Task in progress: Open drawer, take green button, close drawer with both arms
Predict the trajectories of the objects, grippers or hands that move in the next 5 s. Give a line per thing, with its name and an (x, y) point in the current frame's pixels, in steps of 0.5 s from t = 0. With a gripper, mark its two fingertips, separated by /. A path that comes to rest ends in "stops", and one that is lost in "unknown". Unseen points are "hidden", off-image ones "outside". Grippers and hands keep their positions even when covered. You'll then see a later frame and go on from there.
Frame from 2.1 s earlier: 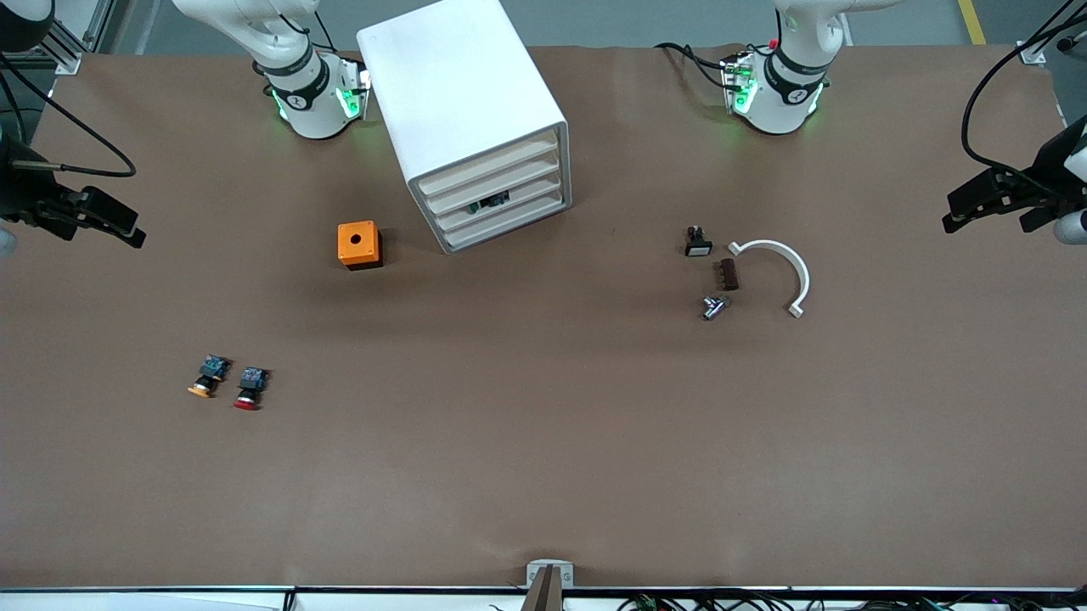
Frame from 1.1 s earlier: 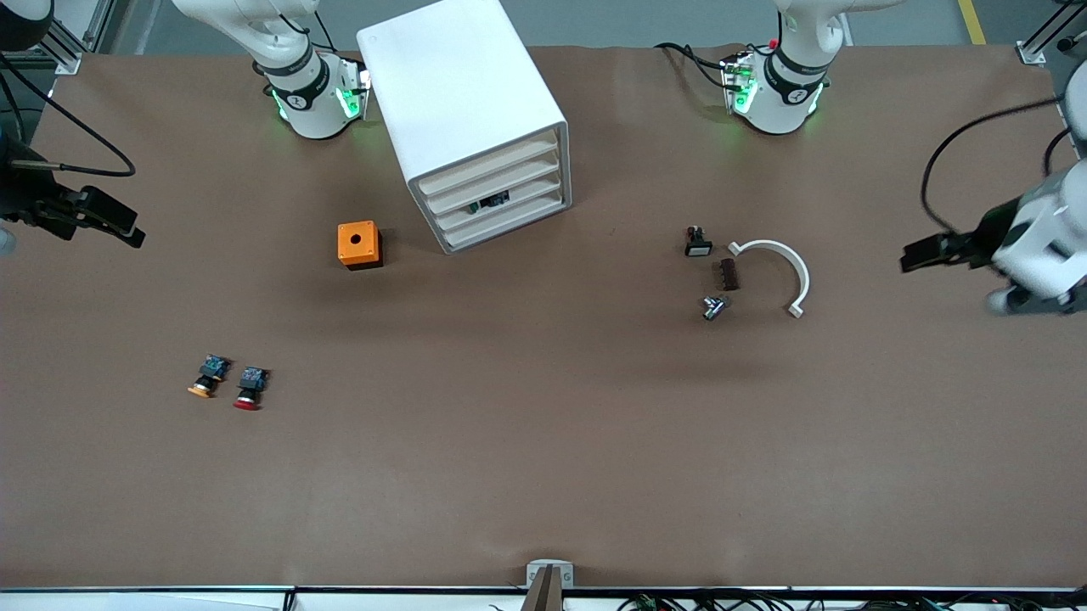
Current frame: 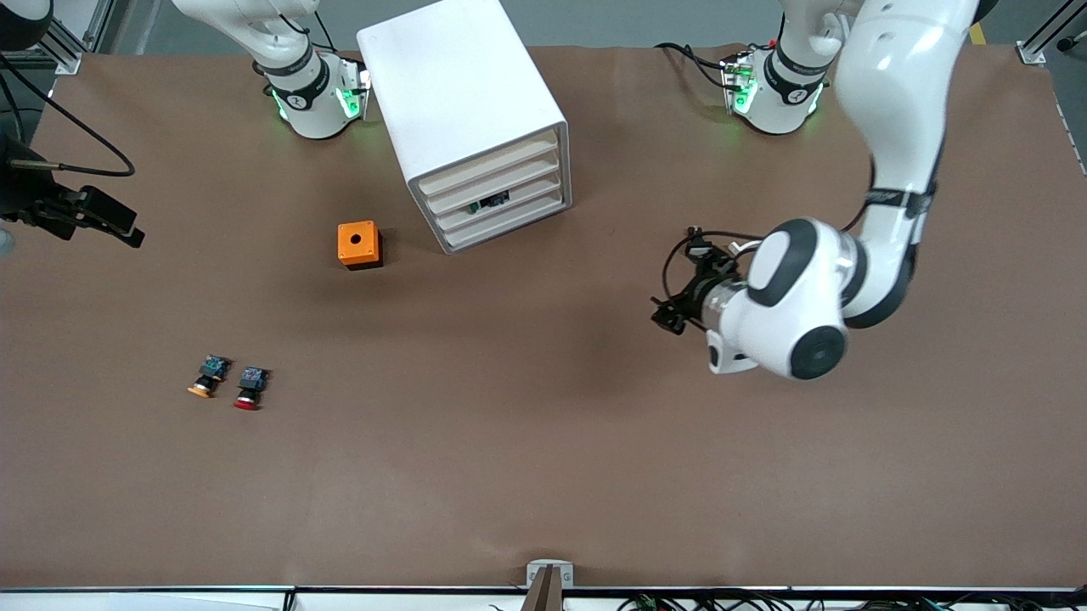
white drawer: (477, 165) (477, 165) (477, 165) (477, 165) (477, 165) (477, 165) (479, 168) (493, 195) (506, 223) stops
green push button: (489, 202) (489, 202) (489, 202) (489, 202) (489, 202) (489, 202) (491, 205) (502, 231) (517, 259) stops
robot's left gripper: (655, 299)/(687, 259) (593, 283)/(609, 240) (560, 252)/(566, 216) (545, 221)/(547, 201) (543, 198)/(546, 181) (539, 180)/(540, 172) (541, 182)/(541, 178) (554, 216)/(555, 212) (566, 240)/(567, 233) (560, 261)/(573, 234) (581, 295)/(602, 257)
robot's right gripper: (75, 235)/(139, 242) (75, 235)/(139, 242) (75, 235)/(139, 242) (75, 235)/(139, 242) (75, 235)/(139, 242) (75, 234)/(139, 241) (83, 233)/(142, 247) (164, 237)/(213, 266) (273, 246)/(315, 282) (391, 247)/(425, 287) (465, 250)/(494, 289)

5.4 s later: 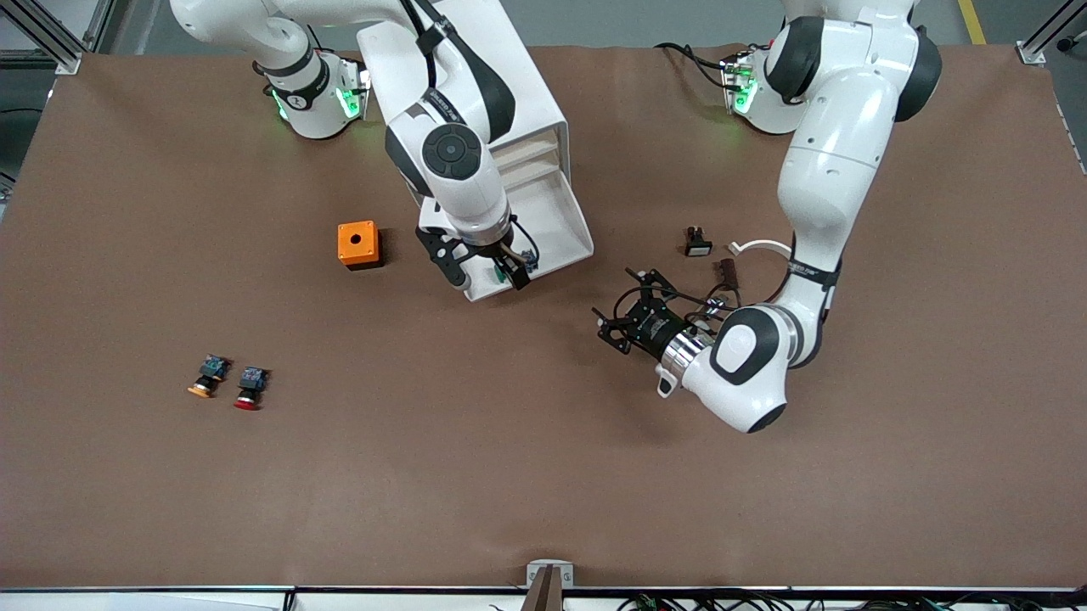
white drawer: (508, 227) (508, 227) (508, 227) (508, 227) (508, 227) (508, 227) (508, 227) (508, 227) (506, 223) (495, 200) (485, 179)
green push button: (513, 265) (513, 266) (513, 269) (504, 279) (439, 308) (354, 334) (317, 361) (287, 384) (293, 389) (289, 400) (289, 404)
robot's left gripper: (594, 308)/(625, 272) (627, 358)/(663, 325) (636, 374)/(673, 341) (611, 357)/(658, 334) (602, 345)/(653, 326) (591, 346)/(640, 329) (543, 326)/(589, 316) (530, 309)/(575, 297) (518, 291)/(561, 281) (496, 267)/(537, 253) (477, 245)/(516, 227)
robot's right gripper: (489, 246)/(517, 281) (503, 246)/(528, 279) (512, 258)/(523, 273) (503, 268)/(514, 284) (434, 294)/(450, 309) (346, 324)/(365, 335) (275, 362)/(296, 367) (279, 376)/(299, 379) (280, 384)/(300, 386) (274, 395)/(293, 398) (248, 407)/(289, 412)

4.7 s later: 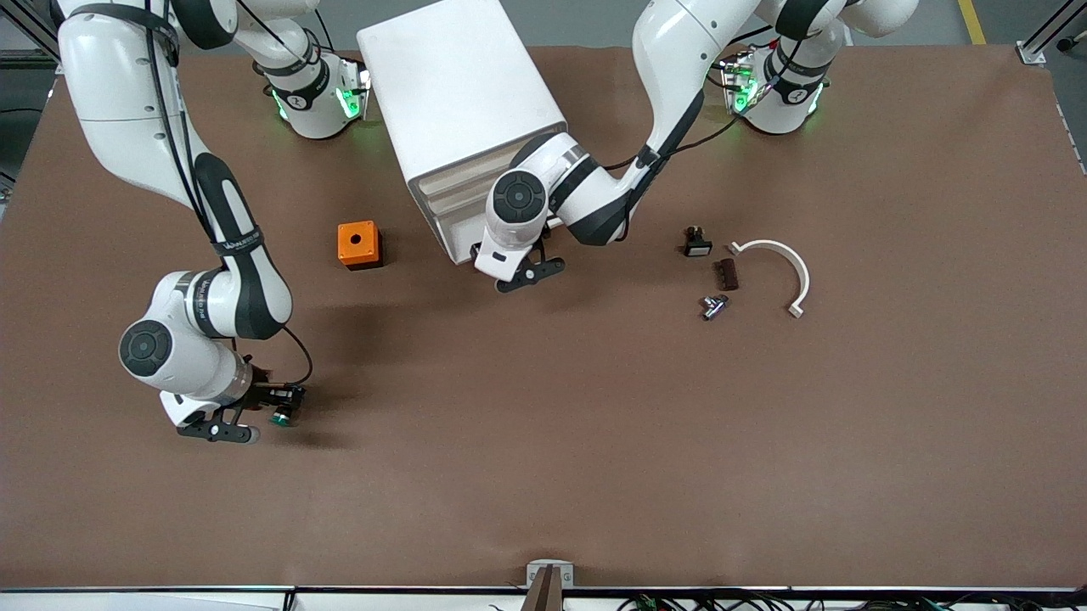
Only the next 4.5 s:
white drawer: (491, 192) (482, 174) (477, 165) stops
robot's left gripper: (488, 257)/(528, 242) (474, 238)/(513, 220) (474, 230)/(512, 212) (500, 277)/(542, 257) (649, 309)/(702, 296) (773, 312)/(831, 305) (815, 314)/(877, 309) (891, 307)/(957, 302) (914, 295)/(983, 290) (909, 288)/(978, 284)
robot's right gripper: (268, 400)/(293, 403) (232, 416)/(278, 421) (158, 405)/(214, 407) (98, 322)/(162, 322) (52, 249)/(122, 250) (63, 223)/(132, 223) (51, 225)/(123, 227) (53, 224)/(124, 227) (58, 223)/(129, 226) (62, 225)/(133, 227)

